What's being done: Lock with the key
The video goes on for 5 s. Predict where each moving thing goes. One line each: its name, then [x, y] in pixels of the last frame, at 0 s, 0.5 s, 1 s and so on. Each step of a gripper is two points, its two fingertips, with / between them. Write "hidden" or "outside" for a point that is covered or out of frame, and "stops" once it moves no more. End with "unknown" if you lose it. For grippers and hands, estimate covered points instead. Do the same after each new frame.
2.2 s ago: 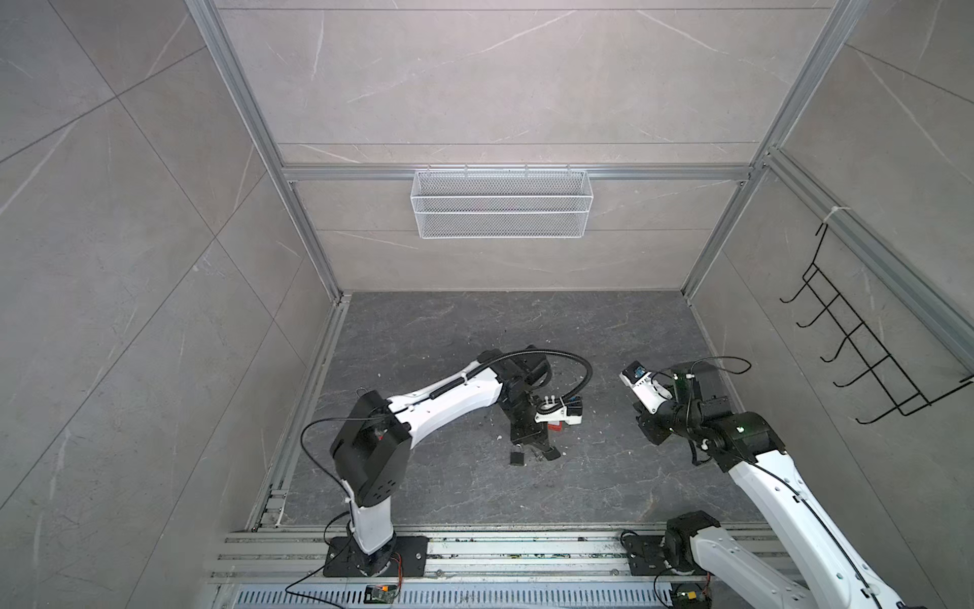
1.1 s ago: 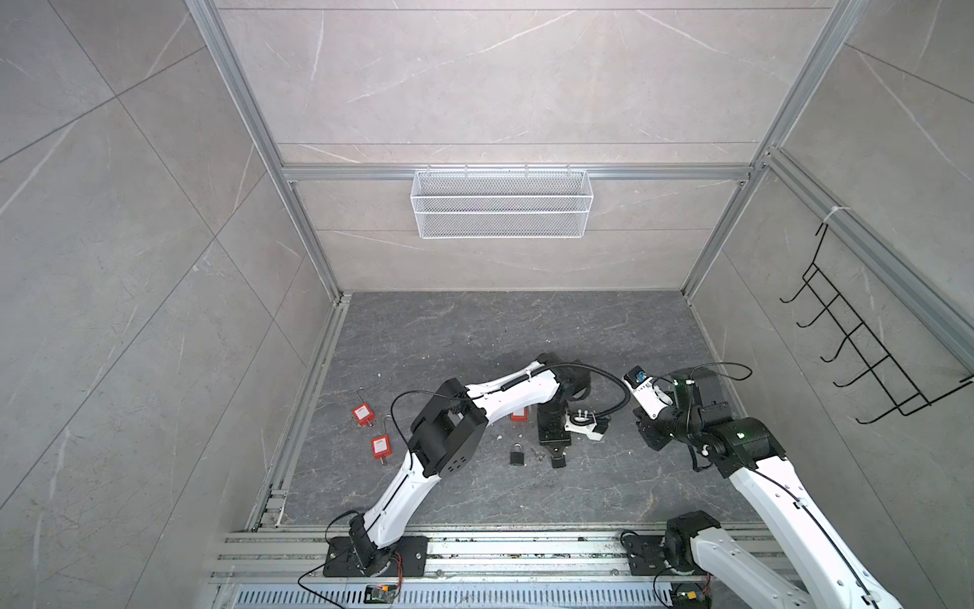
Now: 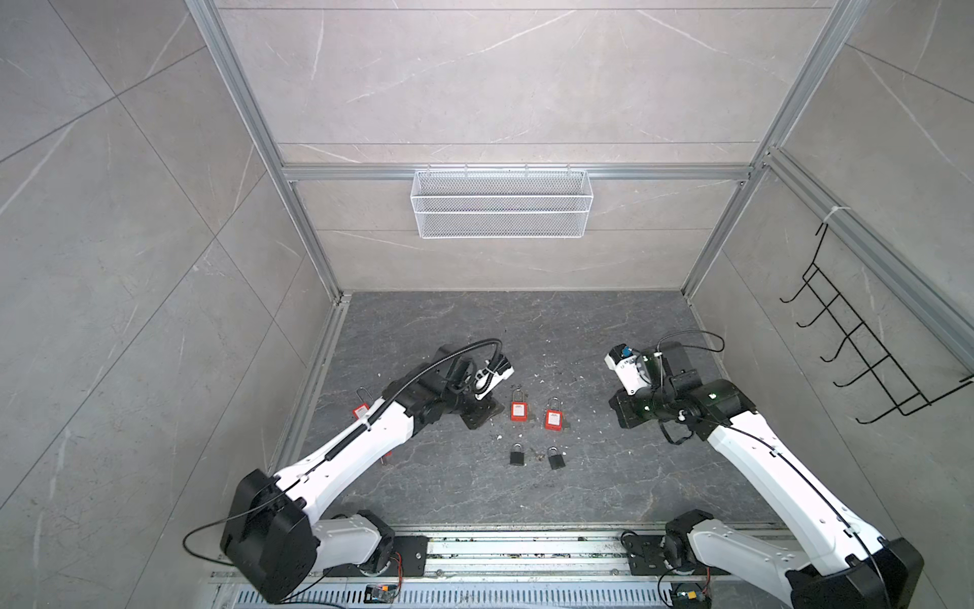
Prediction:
red padlock: [380, 446] hidden hidden hidden [380, 446] [381, 446] [385, 445] [397, 446] [424, 450] [446, 449] [444, 446]
robot's left gripper: [491, 395]/[502, 408] [450, 397]/[465, 405] [429, 407]/[446, 409] [401, 424]/[433, 417] [377, 443]/[408, 425] [364, 451]/[393, 435] [377, 443]/[398, 433] [386, 443]/[400, 435] [414, 448]/[427, 437] [430, 448]/[447, 431] [414, 424]/[437, 406]
robot's right gripper: [611, 404]/[612, 404] [580, 450]/[580, 450] [570, 455]/[570, 455] [571, 449]/[583, 448] [583, 424]/[600, 424] [581, 414]/[602, 415] [583, 412]/[603, 413] [584, 411]/[603, 413] [583, 407]/[605, 408] [570, 414]/[591, 414] [542, 415]/[563, 411]

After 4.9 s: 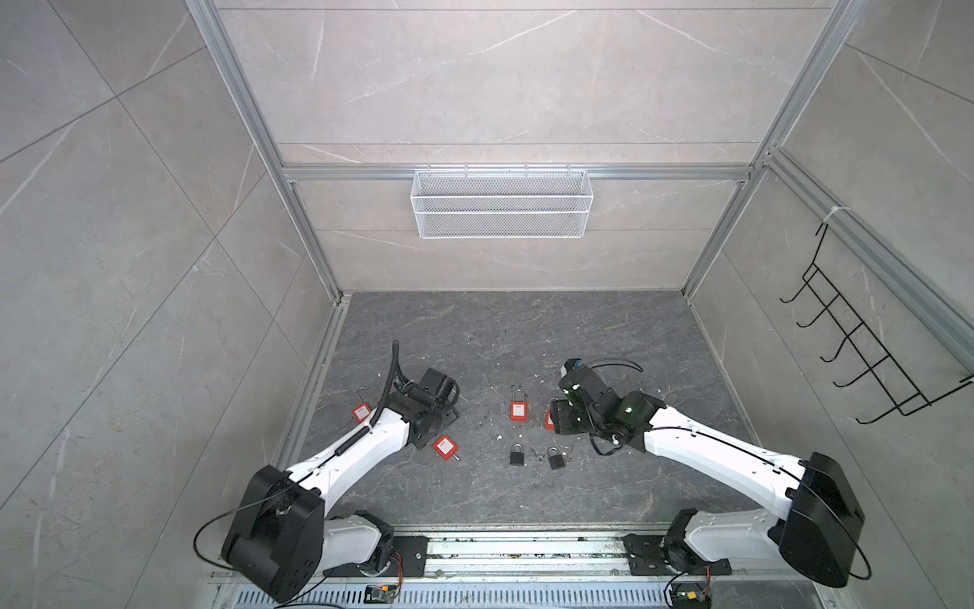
red padlock: [444, 446] [444, 446] [445, 447] [446, 448] hidden hidden [499, 437] [515, 440] [528, 443] stops
robot's left gripper: [424, 431]/[446, 412] [380, 414]/[406, 399] [383, 417]/[408, 402] [374, 421]/[396, 401] [373, 421]/[395, 400] [375, 419]/[396, 399] [412, 404]/[433, 398] [468, 410]/[479, 431] [491, 425]/[494, 445] [500, 433]/[501, 448] [491, 429]/[494, 450]
robot's right gripper: [551, 414]/[572, 412] [498, 427]/[518, 419] [468, 444]/[490, 428] [438, 447]/[458, 427] [446, 455]/[460, 440] [450, 454]/[461, 443] [504, 447]/[512, 432] [535, 450]/[539, 432] [537, 455]/[540, 437] stops

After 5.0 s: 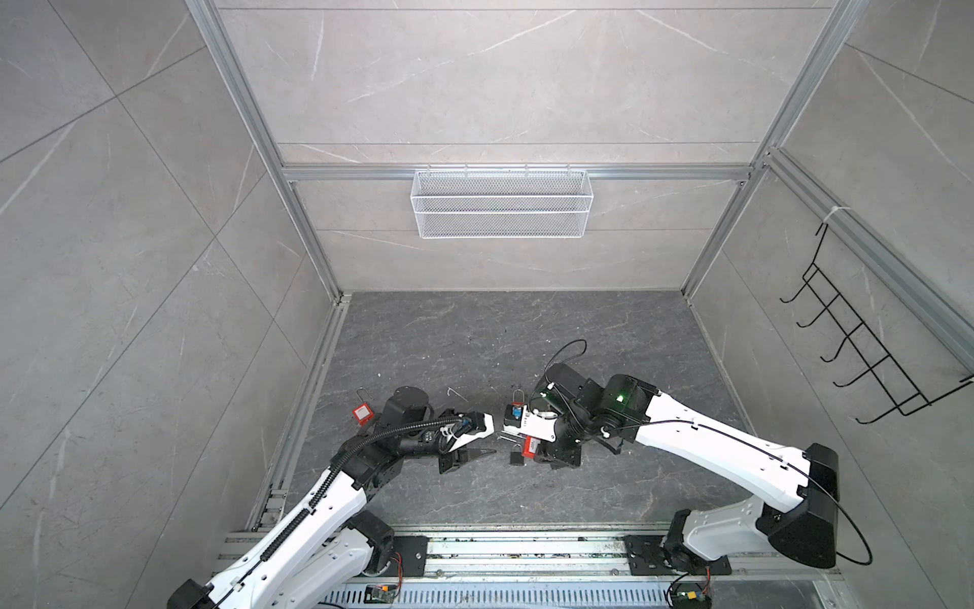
robot's left gripper: [491, 429]/[494, 450] [496, 428]/[499, 447] [501, 437]/[501, 440] [500, 448]/[500, 449] [501, 451]/[501, 453] [501, 453]/[501, 454] [501, 455]/[502, 456] [500, 451]/[500, 463] [505, 460]/[505, 461] stops

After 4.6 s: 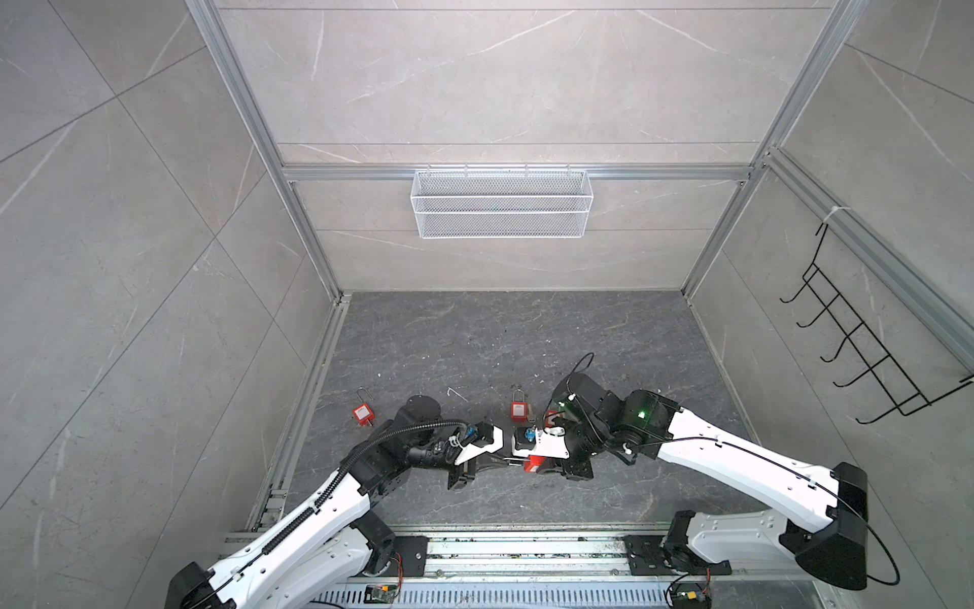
robot's right gripper: [539, 472]/[538, 462] [534, 468]/[532, 458] [536, 466]/[536, 457] [560, 471]/[561, 446] [563, 475]/[563, 458] [557, 476]/[557, 464] [560, 468]/[560, 455] [559, 467]/[559, 464] [556, 467]/[555, 466] [553, 457]/[553, 456] [562, 456]/[562, 456]

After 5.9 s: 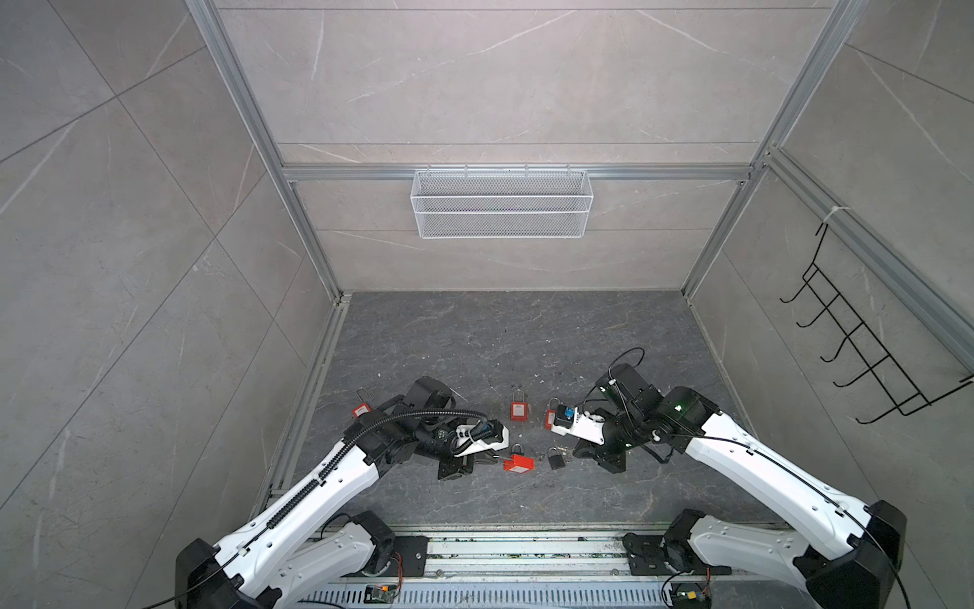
red padlock: [517, 463] [487, 470] [479, 466] stops
robot's left gripper: [494, 459]/[494, 460] [475, 462]/[475, 463] [471, 455]/[471, 456] [474, 447]/[473, 448] [483, 434]/[483, 439] [472, 412]/[474, 417] [427, 387]/[437, 392] [403, 386]/[429, 387] [384, 397]/[421, 392] [361, 403]/[397, 393] [347, 414]/[378, 398]
robot's right gripper: [576, 455]/[576, 454] [588, 426]/[589, 425] [589, 417]/[590, 417] [581, 408]/[581, 407] [577, 408]/[577, 408] [551, 446]/[552, 446] [510, 452]/[510, 452] [496, 460]/[499, 460] [492, 454]/[507, 457] [499, 448]/[515, 447] [501, 444]/[516, 443]

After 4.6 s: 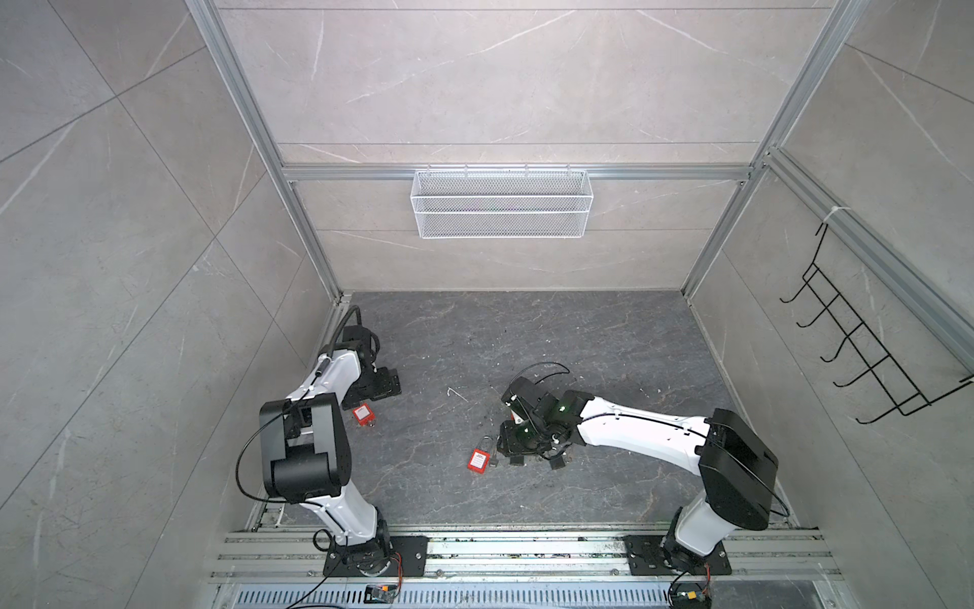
red padlock: [362, 413] [362, 413] [374, 418] [390, 426] [408, 429] [428, 429] [440, 429] [440, 429] hidden hidden hidden
robot's left gripper: [359, 404]/[394, 394] [347, 416]/[377, 398] [360, 421]/[377, 410] [371, 427]/[383, 416] [417, 442]/[427, 430] [437, 441]/[451, 421] [394, 410]/[414, 385] [373, 422]/[392, 397] stops
robot's right gripper: [499, 448]/[514, 447] [501, 444]/[516, 442] [503, 447]/[516, 445] [506, 445]/[519, 443] [523, 439]/[536, 436] [529, 443]/[543, 438] [493, 440]/[504, 427] [439, 433]/[452, 414] [431, 437]/[443, 418] [439, 438]/[447, 426] [448, 441]/[455, 428]

